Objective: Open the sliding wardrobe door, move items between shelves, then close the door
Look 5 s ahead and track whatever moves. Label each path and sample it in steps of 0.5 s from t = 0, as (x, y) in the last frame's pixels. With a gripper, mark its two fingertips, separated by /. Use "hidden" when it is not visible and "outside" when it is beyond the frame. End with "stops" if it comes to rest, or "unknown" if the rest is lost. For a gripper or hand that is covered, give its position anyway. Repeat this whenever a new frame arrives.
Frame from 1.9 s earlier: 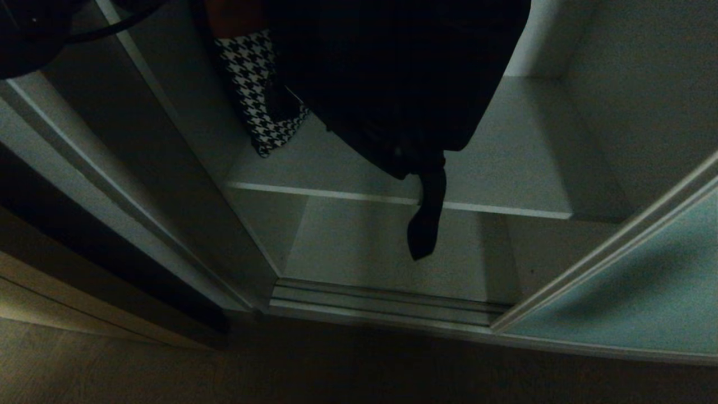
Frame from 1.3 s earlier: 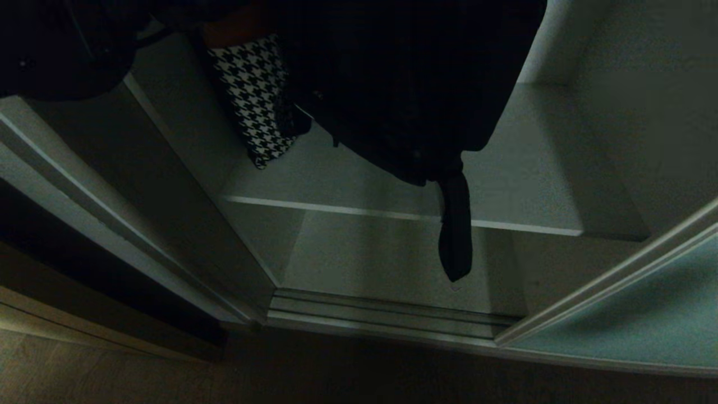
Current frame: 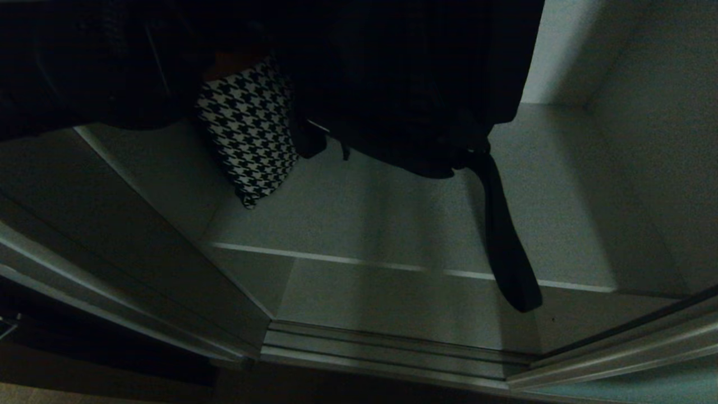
black bag with straps: (411, 70) (402, 93) (405, 113) (406, 118) (405, 120) (400, 135) (398, 147) (401, 157) (406, 153) (412, 145) (417, 137)
left gripper: (376, 11)/(393, 22) (416, 41)/(429, 56) (422, 69)/(436, 84) (424, 78)/(438, 94) (411, 70)/(431, 84) (397, 102)/(425, 114) (398, 137)/(424, 148) (410, 157)/(433, 168) (421, 151)/(444, 163) (432, 139)/(455, 153) (442, 127)/(467, 143)

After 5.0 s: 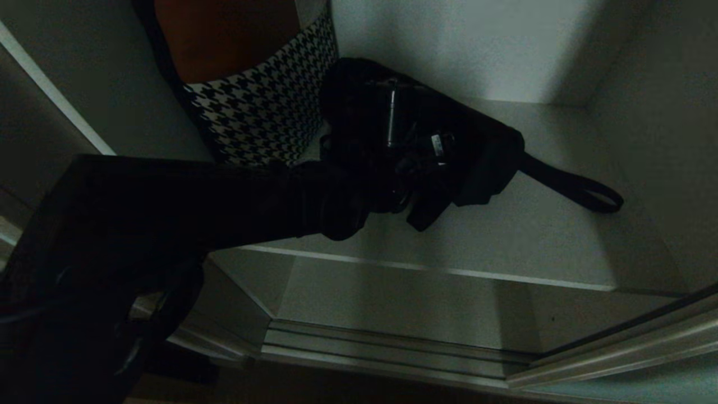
black bag with straps: (417, 137) (416, 138) (415, 149) (414, 160) (413, 160) (412, 160) (412, 160) (412, 160) (412, 160) (411, 157) (409, 148)
light blue sliding wardrobe door: (656, 361) (656, 361) (656, 361) (656, 361) (656, 361) (656, 361) (656, 361) (656, 361) (656, 361) (655, 356) (652, 340)
left gripper: (442, 127)/(467, 143) (424, 115)/(453, 130) (378, 98)/(407, 113) (332, 84)/(357, 101) outside outside outside outside outside outside outside

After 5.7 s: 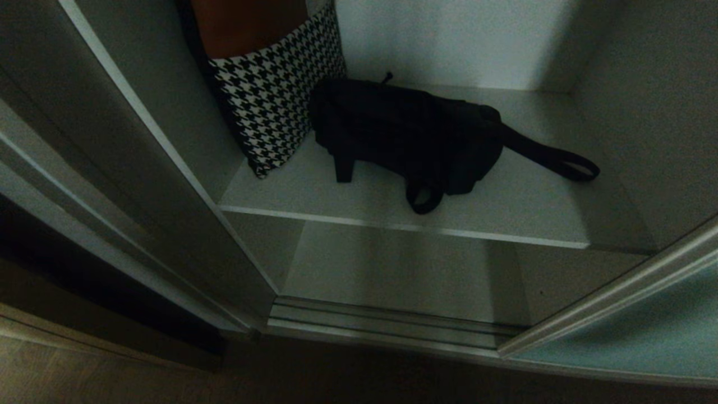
black bag with straps: (407, 135) (402, 111) (401, 103) stops
light blue sliding wardrobe door: (648, 319) (643, 267) (642, 249) stops

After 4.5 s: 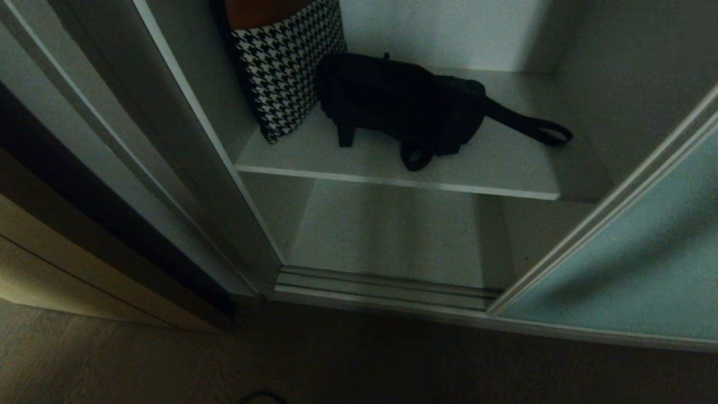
light blue sliding wardrobe door: (642, 249) (642, 249) (642, 249) (642, 249) (642, 249) (642, 249) (642, 249) (640, 244) (638, 238) stops

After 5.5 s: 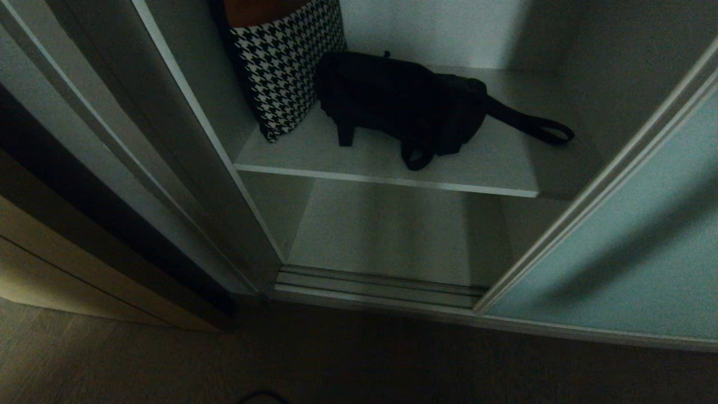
light blue sliding wardrobe door: (635, 231) (635, 231) (635, 231) (628, 214) (609, 190) (582, 172) (559, 165) (540, 161) (526, 158) stops
right gripper: outside outside (710, 92)/(710, 98) (668, 91)/(668, 98) (611, 89)/(611, 96) (585, 90)/(583, 98) outside outside outside outside outside

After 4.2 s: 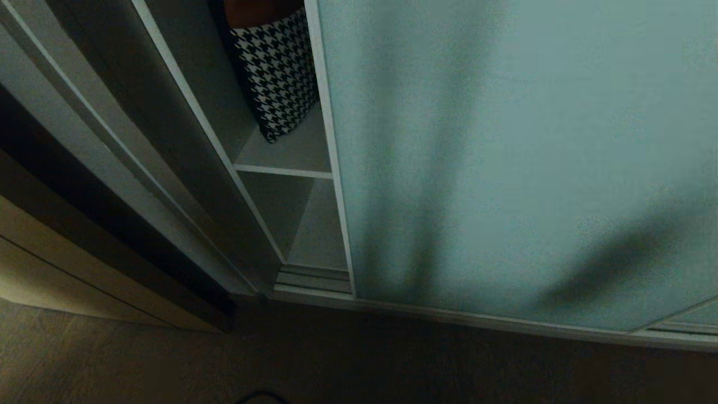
light blue sliding wardrobe door: (523, 157) (522, 156) (522, 156) (522, 156) (522, 156) (522, 156) (522, 156) (522, 156) (522, 156) (519, 156) (507, 153)

